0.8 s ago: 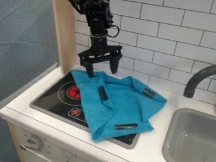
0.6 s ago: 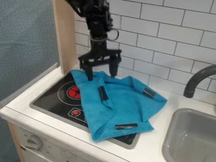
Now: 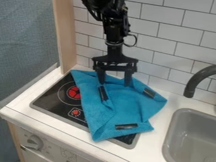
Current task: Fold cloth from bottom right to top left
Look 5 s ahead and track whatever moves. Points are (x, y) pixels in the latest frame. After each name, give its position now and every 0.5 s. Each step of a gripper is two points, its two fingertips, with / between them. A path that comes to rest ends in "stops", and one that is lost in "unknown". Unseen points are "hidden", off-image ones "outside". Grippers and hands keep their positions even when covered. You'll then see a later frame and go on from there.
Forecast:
blue cloth: (116, 103) (116, 103) (116, 103) (116, 103) (117, 104) (118, 104) (118, 104) (118, 104) (117, 102) (116, 100) (115, 98)
black robot gripper: (102, 84)/(127, 86) (111, 95)/(132, 104) (118, 108)/(138, 120) (124, 117)/(141, 129) (128, 118)/(143, 131) (130, 119)/(144, 132) (132, 121)/(143, 132) (135, 125)/(140, 129) (135, 119)/(138, 122) (134, 111)/(137, 114) (132, 103)/(135, 106)

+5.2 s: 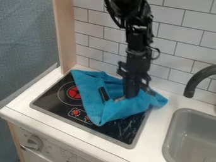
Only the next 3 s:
blue cloth: (115, 96) (117, 91) (117, 90) (117, 90) stops
black robot gripper: (129, 96)/(131, 98) (124, 77)/(127, 78) (116, 74)/(119, 75) (113, 79)/(116, 80) (109, 77)/(118, 81) (106, 75)/(120, 84) (106, 75)/(120, 84)

